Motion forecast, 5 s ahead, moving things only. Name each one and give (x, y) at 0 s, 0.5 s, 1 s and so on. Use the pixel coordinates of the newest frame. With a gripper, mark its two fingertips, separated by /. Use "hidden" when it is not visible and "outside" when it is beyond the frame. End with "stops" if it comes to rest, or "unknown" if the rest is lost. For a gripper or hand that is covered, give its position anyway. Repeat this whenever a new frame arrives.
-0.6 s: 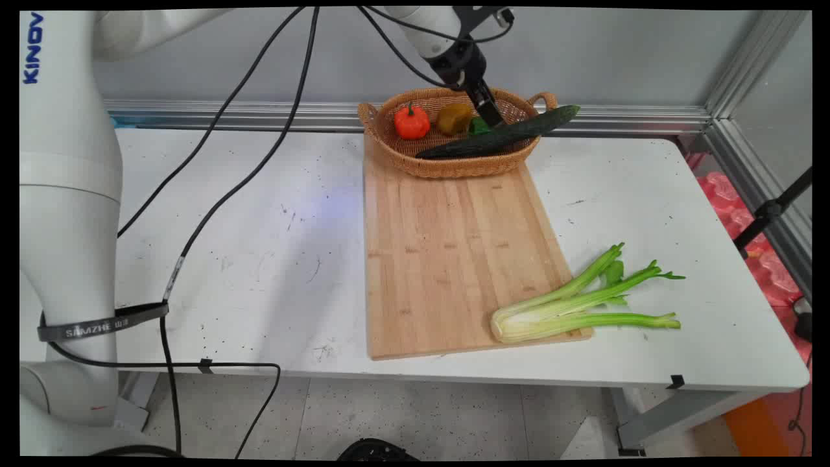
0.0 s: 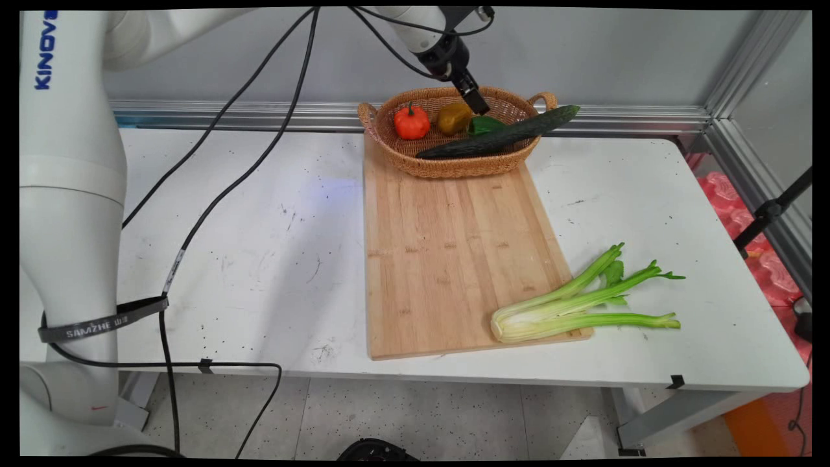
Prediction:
yellow-brown potato: (456, 118) (456, 119) (456, 119) (457, 118) (462, 114) (468, 110) (482, 111) (512, 120) (531, 138) (524, 183) (522, 210)
dark green cucumber: (501, 136) (501, 136) (501, 136) (501, 136) (501, 136) (501, 136) (501, 136) (501, 137) (500, 140) (499, 151) (496, 198)
robot gripper: (481, 113)/(486, 105) (474, 117)/(480, 108) (468, 121)/(474, 110) (464, 122)/(470, 110) (468, 118)/(473, 107) (471, 114)/(476, 103) (485, 115)/(488, 104) (513, 124)/(514, 111) (532, 143)/(531, 128) (524, 190)/(523, 173) (519, 219)/(519, 202)

